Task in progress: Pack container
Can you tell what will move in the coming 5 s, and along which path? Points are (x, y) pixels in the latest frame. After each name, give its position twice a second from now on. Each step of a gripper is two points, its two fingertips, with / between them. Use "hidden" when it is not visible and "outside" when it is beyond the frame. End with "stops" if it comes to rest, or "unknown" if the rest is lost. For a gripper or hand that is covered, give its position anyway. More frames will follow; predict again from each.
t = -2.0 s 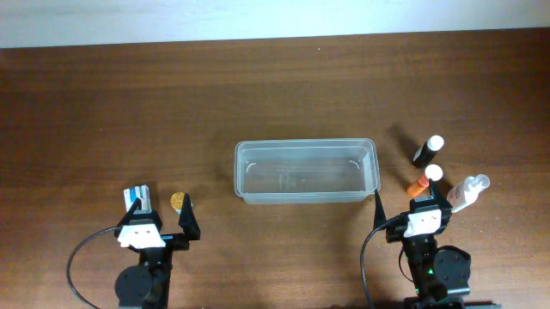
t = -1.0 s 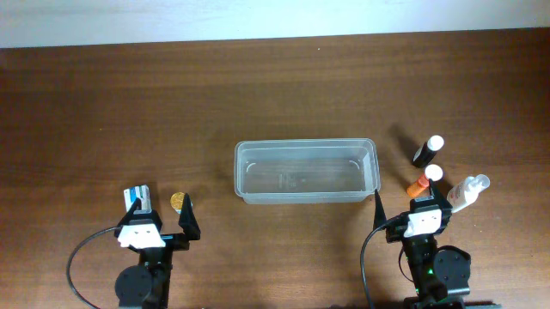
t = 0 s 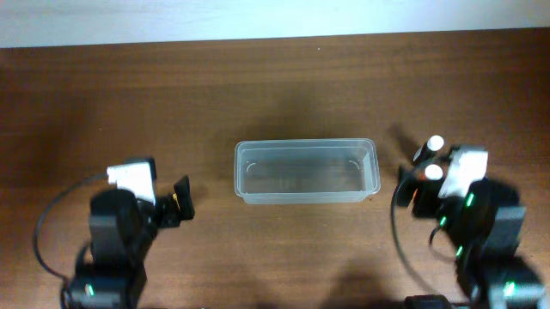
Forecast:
orange tube with white cap: (425, 180) (425, 180) (425, 180) (425, 180) (425, 180) (424, 180) (411, 164) (383, 142) (367, 160) (364, 157) (361, 155)
robot's right gripper: (403, 166)/(453, 167) (425, 155)/(466, 172) (416, 164)/(448, 179) (403, 171)/(433, 181) (414, 176)/(429, 181) (418, 177)/(425, 180) (418, 161)/(423, 162) (371, 145)/(377, 145) (362, 157)/(367, 157) (358, 157)/(372, 157) (358, 158)/(372, 158)

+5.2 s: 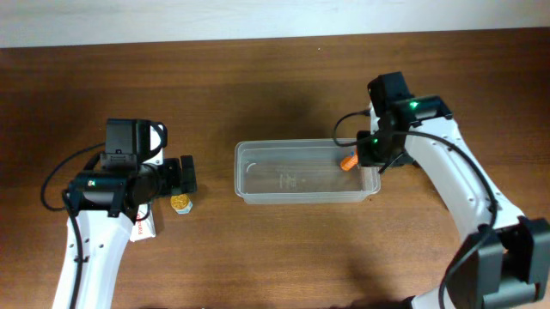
dark bottle with white cap: hidden (428, 152) (427, 150) (427, 146) (426, 143) (410, 151) (385, 167) (362, 182) stops
robot's right gripper: (365, 159)/(380, 159) (454, 105)/(474, 114) (423, 135)/(441, 143) (424, 144)/(431, 147) (427, 146)/(433, 148) (382, 157)/(388, 157) (361, 182)/(367, 182) (367, 161)/(390, 162) (473, 157)/(505, 179) (456, 177)/(478, 192) (462, 182)/(471, 188)

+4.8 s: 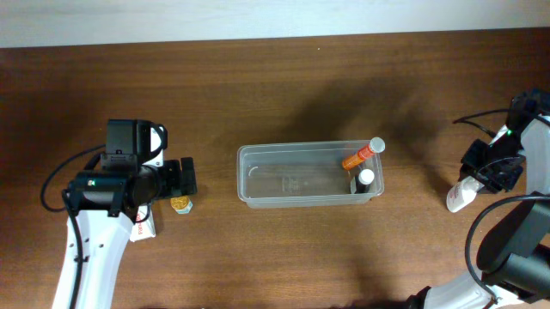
white bottle with clear cap: (467, 193) (463, 193) (446, 160) (374, 148) (355, 157) (354, 161) stops
small jar with gold lid: (181, 203) (181, 203) (181, 203) (181, 203) (181, 203) (181, 203) (181, 203) (181, 203) (188, 203) (192, 175) hidden
robot's left gripper: (145, 177)/(191, 171) (145, 177)/(191, 171) (145, 177)/(191, 171) (145, 177)/(191, 171) (145, 177)/(191, 171) (145, 178)/(191, 171) (146, 170)/(191, 164) (168, 193)/(207, 187) (183, 203)/(200, 200) (190, 167)/(206, 165) (284, 158)/(299, 164)
robot's right gripper: (460, 180)/(473, 189) (463, 183)/(469, 187) (442, 155)/(449, 157) (370, 144)/(377, 144) (352, 154)/(357, 154) (349, 156)/(364, 155) (433, 130)/(475, 141) (421, 159)/(457, 171) stops

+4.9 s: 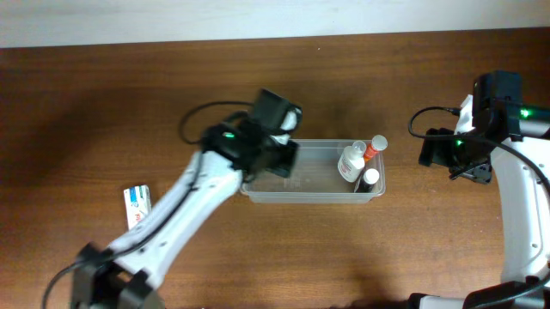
small jar with gold lid: hidden (291, 164) (299, 166) (307, 167) (315, 169) stops
white Panadol box: (139, 213) (139, 213) (139, 212) (139, 211) (138, 209) hidden hidden (275, 174) stops
robot's left gripper: (280, 149)/(295, 155) (257, 158)/(287, 167) (111, 169)/(155, 150) (129, 225)/(164, 203) (139, 219)/(156, 208) (194, 136)/(216, 137) (268, 154)/(282, 168) (245, 147)/(277, 171) (142, 140)/(187, 134) (126, 182)/(178, 177) (122, 238)/(174, 232)
robot's right gripper: (421, 159)/(457, 171) (421, 159)/(457, 171) (421, 160)/(457, 171) (421, 159)/(457, 171) (421, 160)/(457, 171) (421, 159)/(457, 171) (421, 160)/(457, 171) (420, 159)/(456, 170) (390, 143)/(430, 148) (385, 170)/(433, 171) (407, 211)/(457, 215)

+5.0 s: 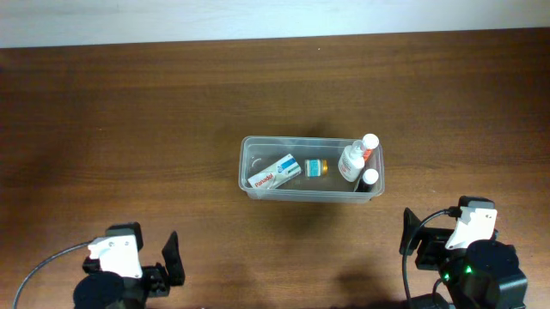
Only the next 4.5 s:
robot's left gripper: (122, 238)/(174, 232) (124, 246)/(176, 240) (124, 246)/(176, 241) (124, 246)/(176, 241) (124, 246)/(176, 241) (139, 220)/(185, 215) (141, 197)/(186, 192) (128, 200)/(173, 191) stops
robot's right gripper: (407, 211)/(457, 215) (408, 218)/(458, 223) (406, 184)/(454, 188) (394, 185)/(439, 188) stops

